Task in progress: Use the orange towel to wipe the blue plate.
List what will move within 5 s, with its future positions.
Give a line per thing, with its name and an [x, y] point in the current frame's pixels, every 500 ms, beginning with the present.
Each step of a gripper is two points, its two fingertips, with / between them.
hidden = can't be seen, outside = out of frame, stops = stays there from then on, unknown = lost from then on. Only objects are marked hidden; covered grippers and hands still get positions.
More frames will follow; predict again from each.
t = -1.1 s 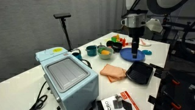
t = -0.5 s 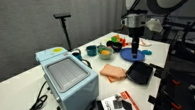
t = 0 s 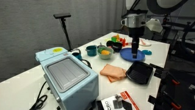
orange towel: [113, 73] [113, 73] [113, 73] [113, 73] [113, 73] [113, 73] [114, 69] [120, 60] [132, 49] [136, 45] [133, 44]
gripper: [136, 50]/[135, 57] [128, 49]/[125, 56] [122, 55]/[118, 62] [118, 64]/[114, 71] [118, 70]/[115, 77] [117, 74]/[116, 78] [115, 70]/[115, 71] [120, 56]/[120, 56] [136, 45]/[136, 45] [140, 41]/[140, 41] [134, 44]/[134, 44]

